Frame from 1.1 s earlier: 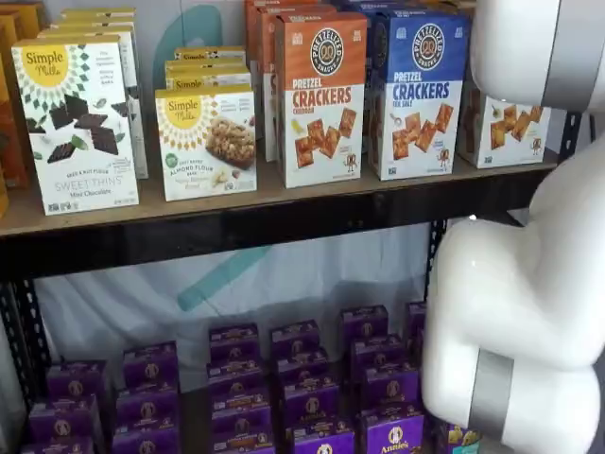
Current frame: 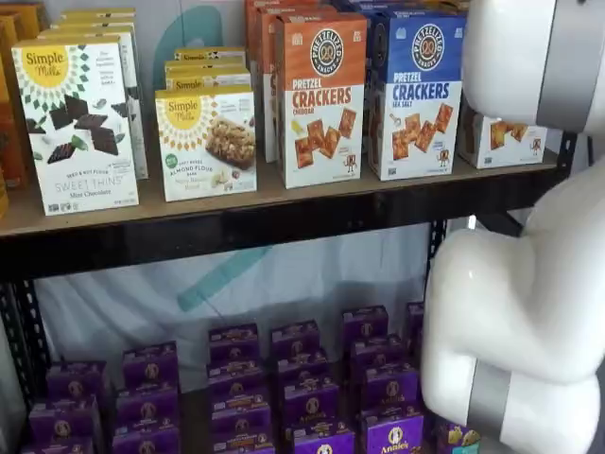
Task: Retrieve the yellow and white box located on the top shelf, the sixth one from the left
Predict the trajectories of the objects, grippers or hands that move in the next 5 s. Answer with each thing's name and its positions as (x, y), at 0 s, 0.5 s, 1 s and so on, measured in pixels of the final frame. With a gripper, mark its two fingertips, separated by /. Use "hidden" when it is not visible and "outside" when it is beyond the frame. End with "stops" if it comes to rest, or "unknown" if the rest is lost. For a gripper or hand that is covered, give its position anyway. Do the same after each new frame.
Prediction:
yellow and white pretzel crackers box: (509, 88) (509, 88) (509, 88) (510, 88) (511, 89) (512, 89) (513, 89) (513, 88) (514, 89) (521, 95) (527, 101)
robot gripper: (497, 74)/(596, 70) (492, 65)/(587, 61) (487, 56)/(578, 52) (485, 51)/(570, 47) (485, 49)/(564, 45) (485, 49)/(561, 45) (486, 49)/(560, 45) (487, 49)/(561, 45) (489, 50)/(563, 46) (495, 57)/(571, 53) (501, 64)/(579, 60)

